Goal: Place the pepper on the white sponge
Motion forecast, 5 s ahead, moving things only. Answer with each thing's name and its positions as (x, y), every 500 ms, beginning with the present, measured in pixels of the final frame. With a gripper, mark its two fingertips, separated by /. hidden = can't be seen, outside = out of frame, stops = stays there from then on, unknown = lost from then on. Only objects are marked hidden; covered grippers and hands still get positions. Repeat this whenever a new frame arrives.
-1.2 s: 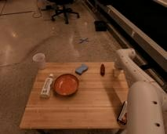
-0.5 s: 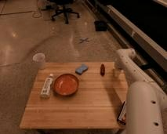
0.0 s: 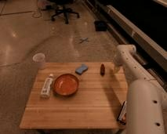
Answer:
robot's right gripper: (111, 73)/(109, 62) (107, 72)/(102, 62) (103, 72)/(96, 64) (103, 72)/(94, 65) (103, 72)/(97, 67) (100, 69)/(99, 68) (100, 69)/(100, 68) (101, 68)/(100, 68) (102, 68)/(100, 67) stops

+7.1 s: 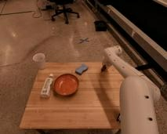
dark red pepper: (104, 68) (104, 68) (104, 68) (105, 67) (103, 66) (98, 66) (94, 66) (89, 66) (85, 66) (82, 66) (81, 66)
robot's right gripper: (103, 67)/(102, 65) (104, 67)/(102, 65) (104, 66)/(102, 65) (104, 65)/(102, 64) (101, 65)/(100, 64) (98, 64)/(96, 63) (91, 65)/(89, 64) (86, 64)/(84, 64) (82, 64)/(81, 64) (79, 65)/(77, 64) (83, 66)/(75, 63)

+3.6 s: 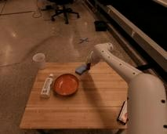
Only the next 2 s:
dark red pepper: (88, 66) (84, 66) (81, 66) (81, 66) (80, 67)
robot's right gripper: (86, 64)/(84, 63) (82, 64)/(80, 64) (81, 65)/(77, 64) (83, 66)/(75, 63) (84, 66)/(76, 63)

